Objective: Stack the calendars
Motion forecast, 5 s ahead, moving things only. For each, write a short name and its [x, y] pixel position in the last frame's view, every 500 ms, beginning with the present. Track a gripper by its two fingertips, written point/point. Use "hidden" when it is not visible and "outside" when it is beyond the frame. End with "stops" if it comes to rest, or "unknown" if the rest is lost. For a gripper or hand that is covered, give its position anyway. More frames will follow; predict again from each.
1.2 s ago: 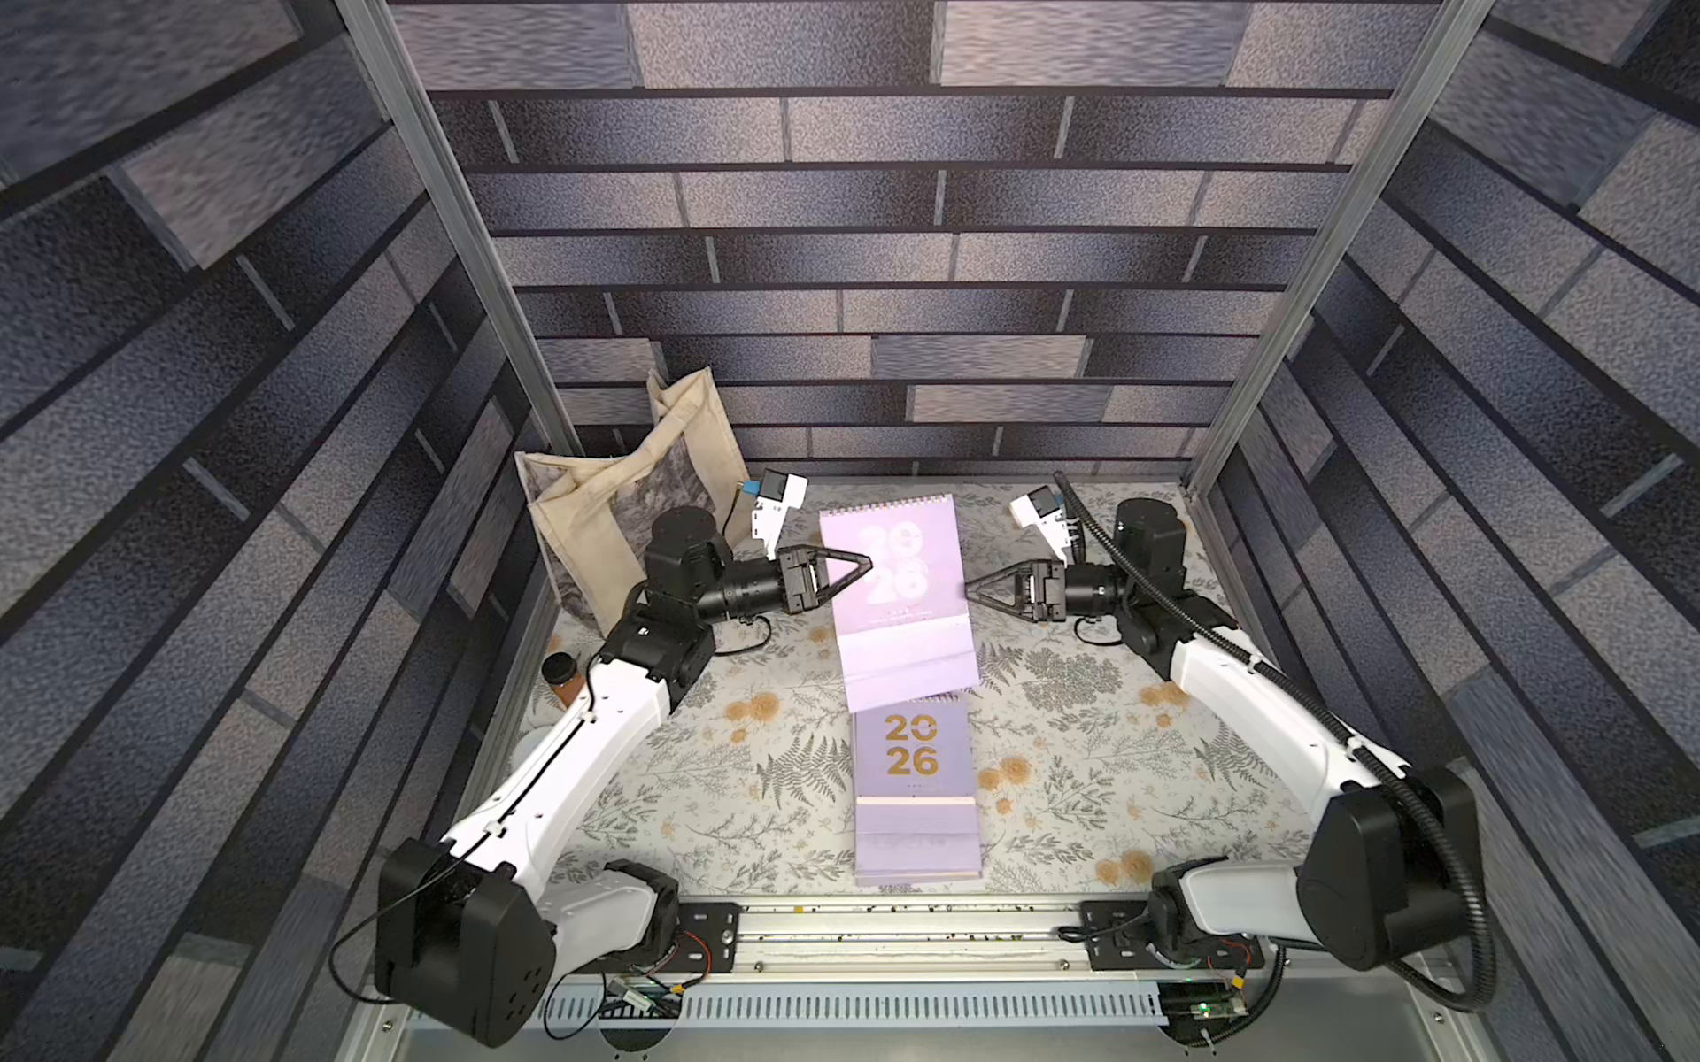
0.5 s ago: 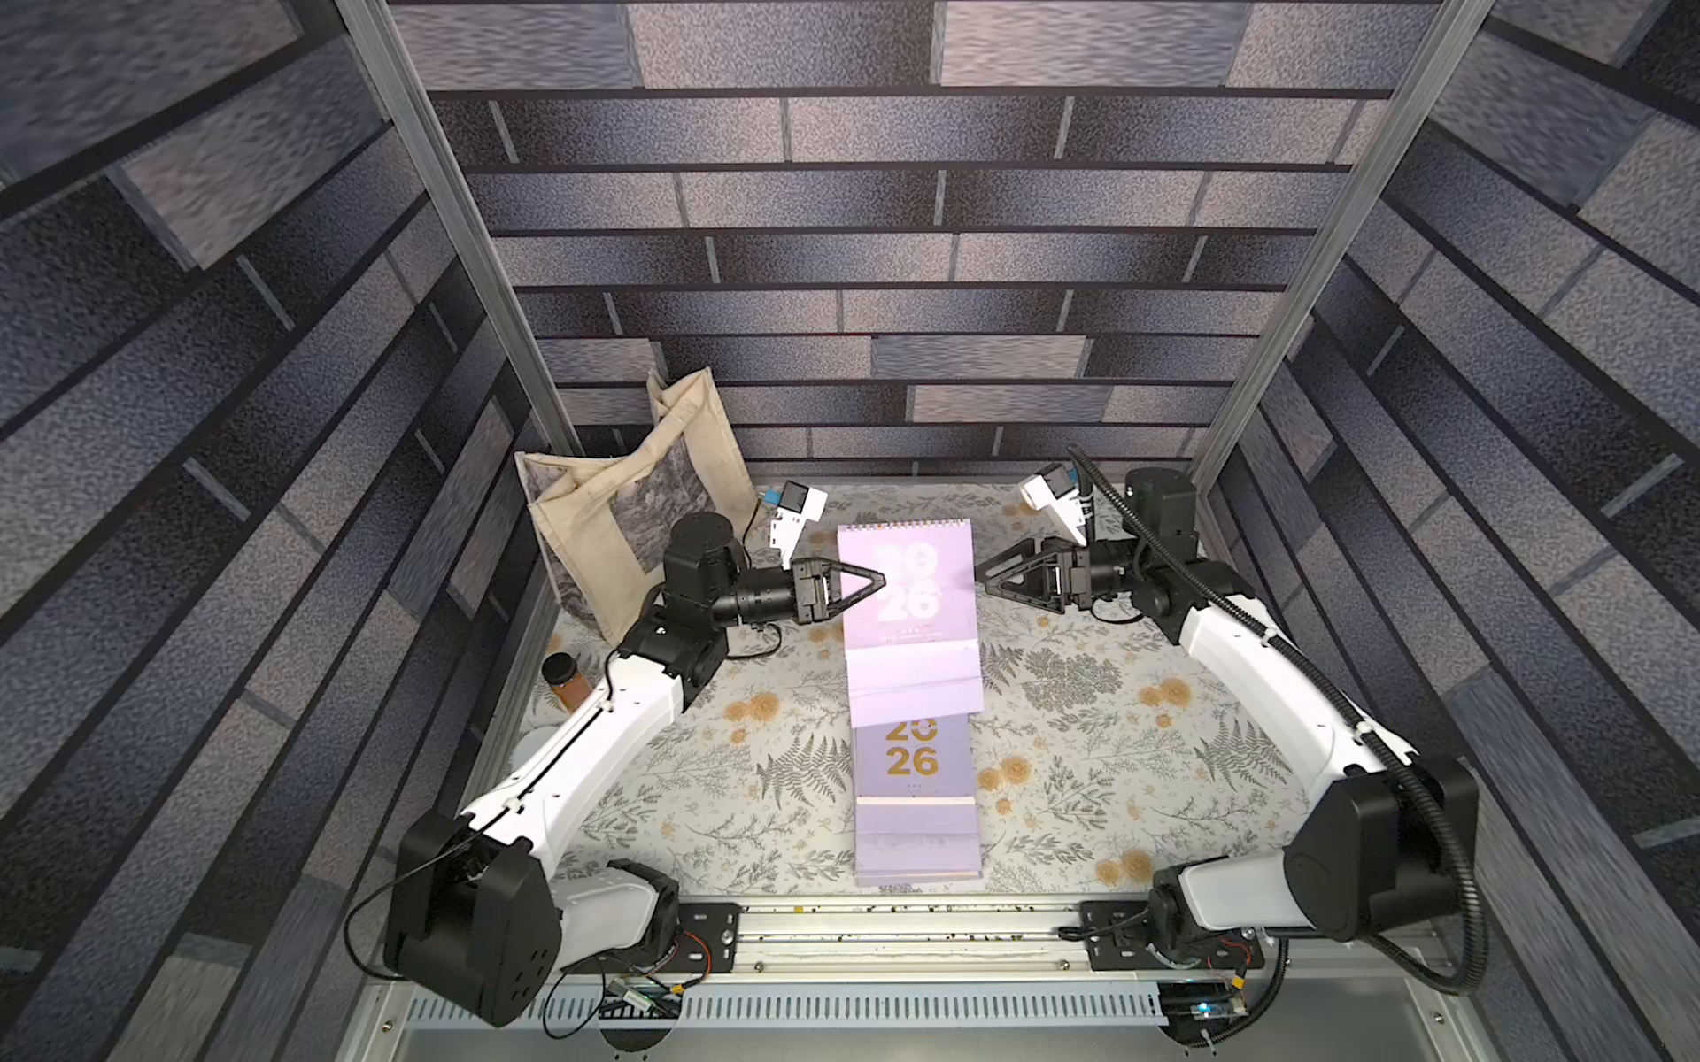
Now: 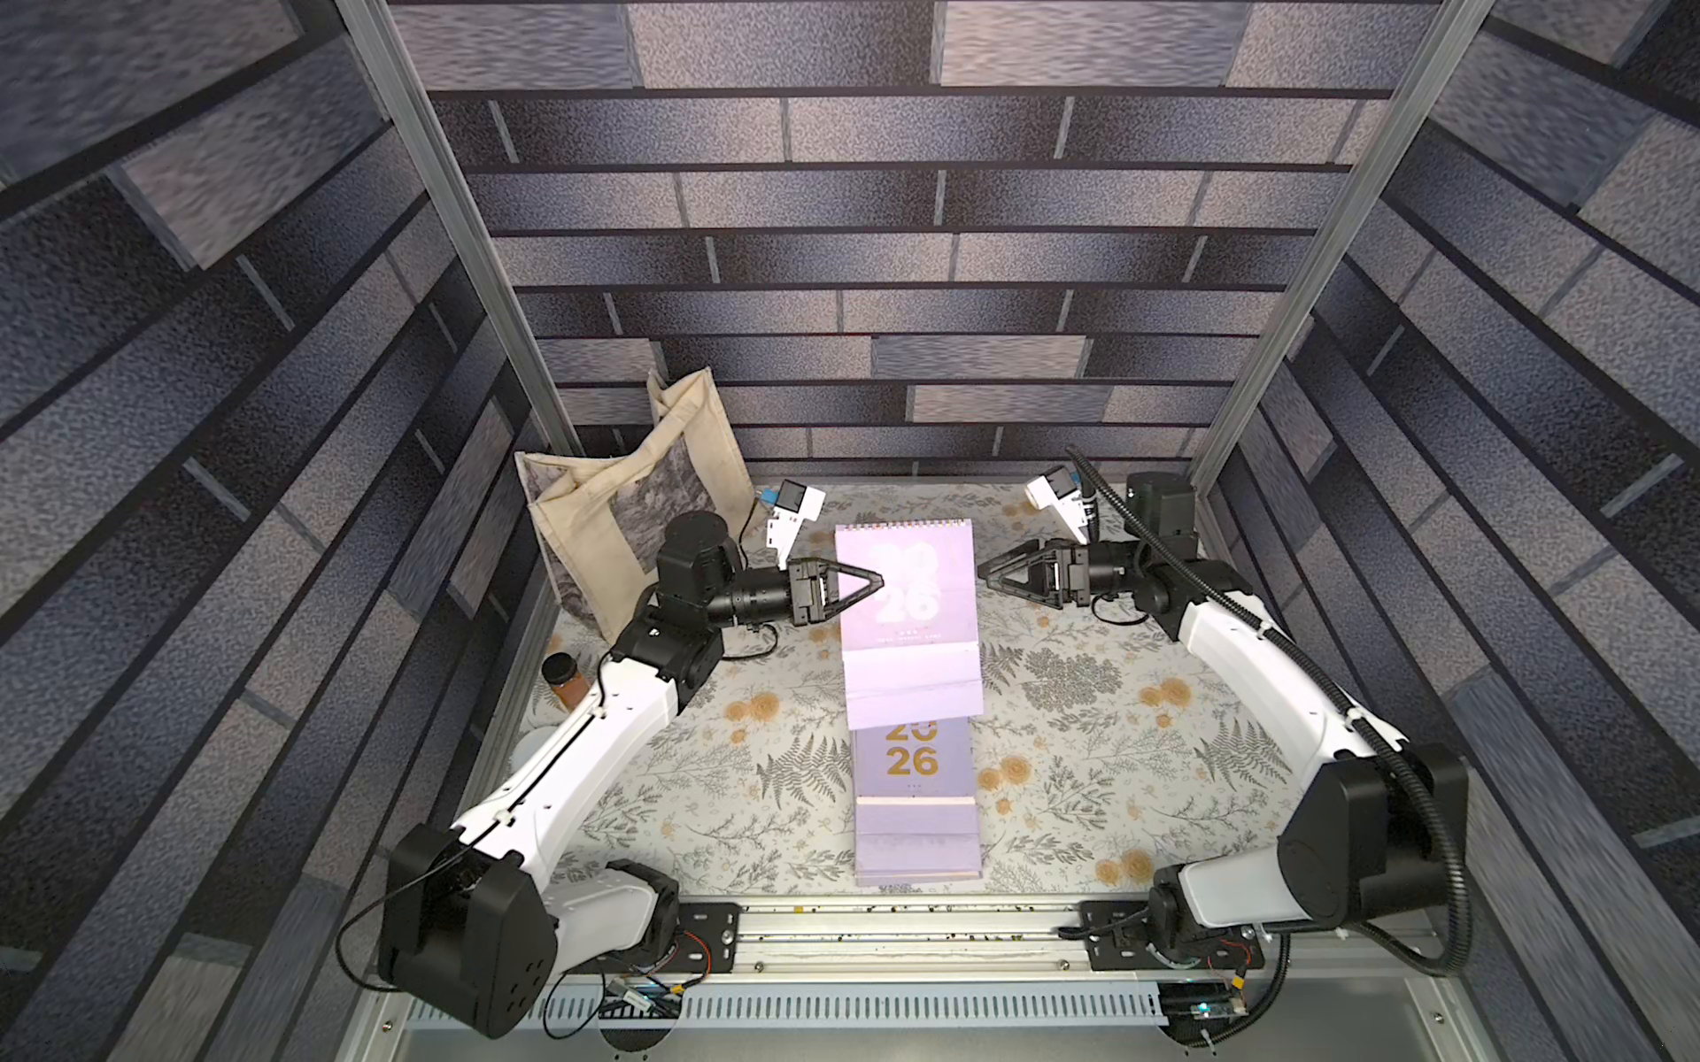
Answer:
lilac 2026 desk calendar: [908, 624] [911, 621] [914, 623] [915, 642] [921, 716] [919, 766] [914, 776] stops
robot's left gripper: [878, 581]/[881, 581] [884, 579]/[886, 579] [887, 578]/[889, 578] [845, 569]/[865, 562] [797, 570]/[822, 558] stops
robot's right gripper: [989, 579]/[980, 572] [976, 587]/[967, 580] [945, 602]/[944, 602] [944, 624]/[944, 624] [947, 701]/[948, 702] [945, 747]/[946, 748] [934, 748]/[936, 749] [934, 749]/[939, 754] [938, 747]/[947, 753] [948, 747]/[960, 752] [970, 741]/[996, 744]

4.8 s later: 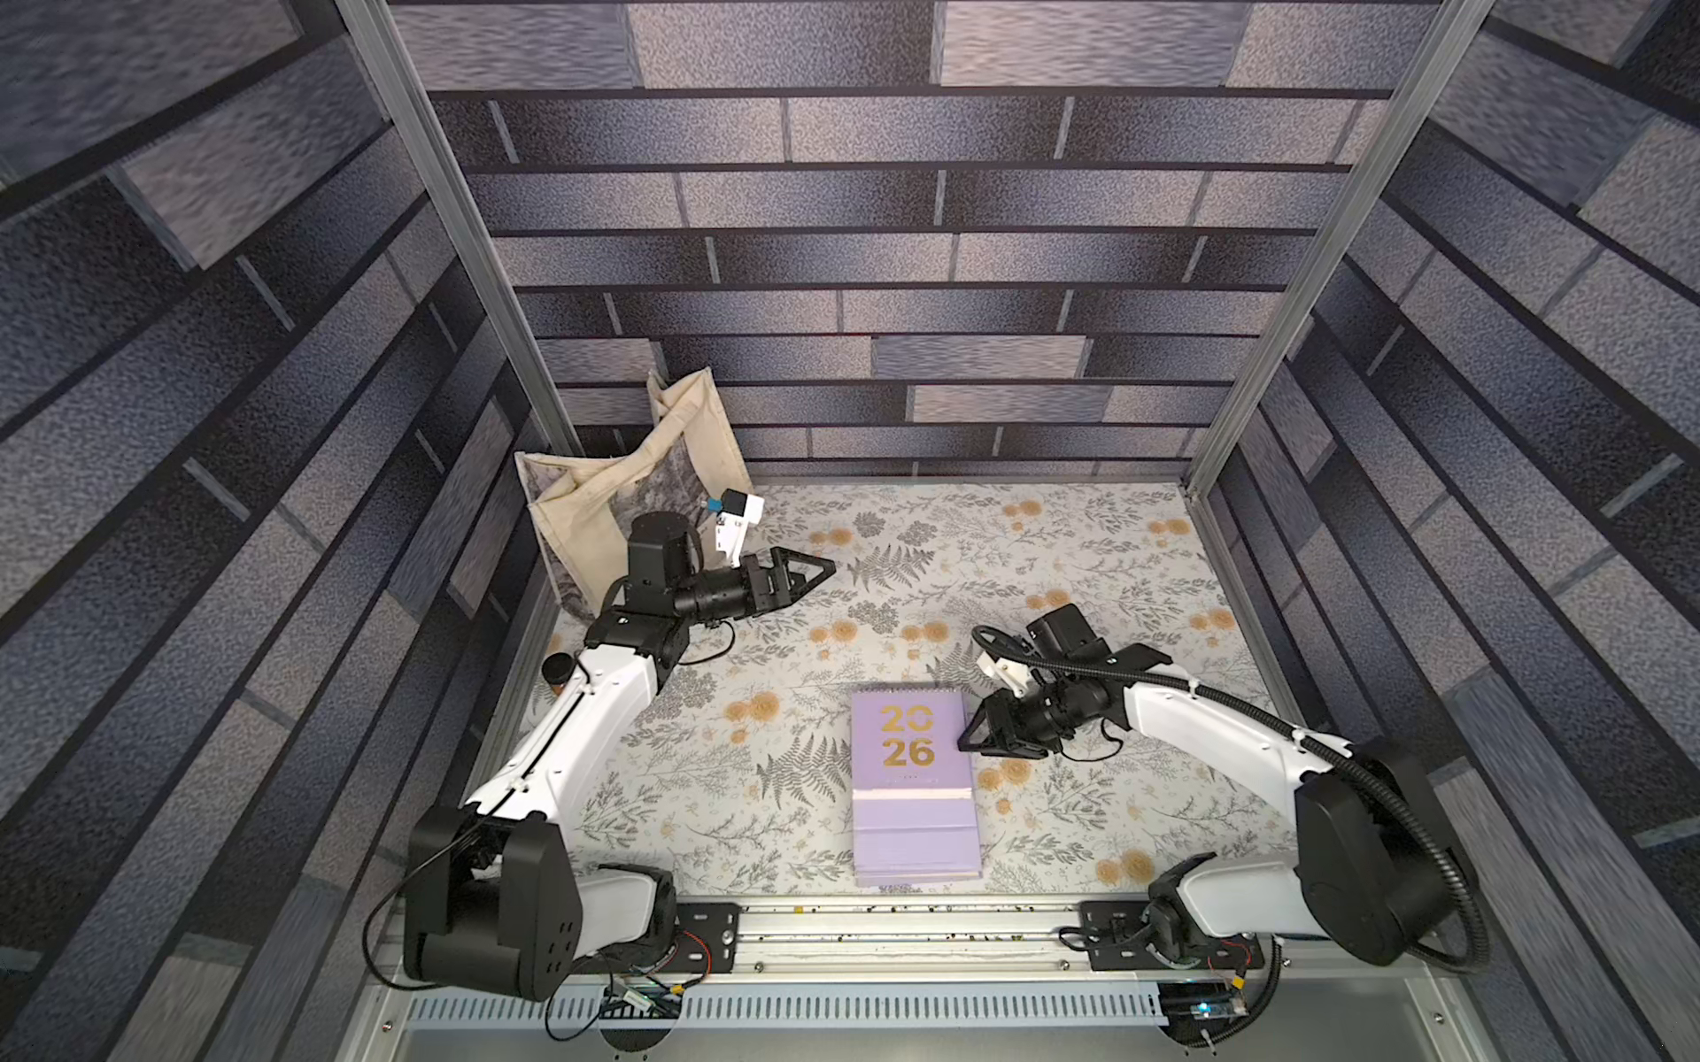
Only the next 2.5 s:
robot's left gripper: [806, 580]/[833, 568] [744, 559]/[779, 543] [642, 604]/[703, 585] [629, 653]/[691, 636] [652, 635]/[713, 628] [649, 629]/[710, 622]
robot's right gripper: [959, 746]/[980, 751] [1020, 667]/[1061, 668] [1094, 624]/[1162, 630] [1100, 624]/[1166, 633] [1090, 612]/[1153, 620] [1084, 618]/[1147, 625]

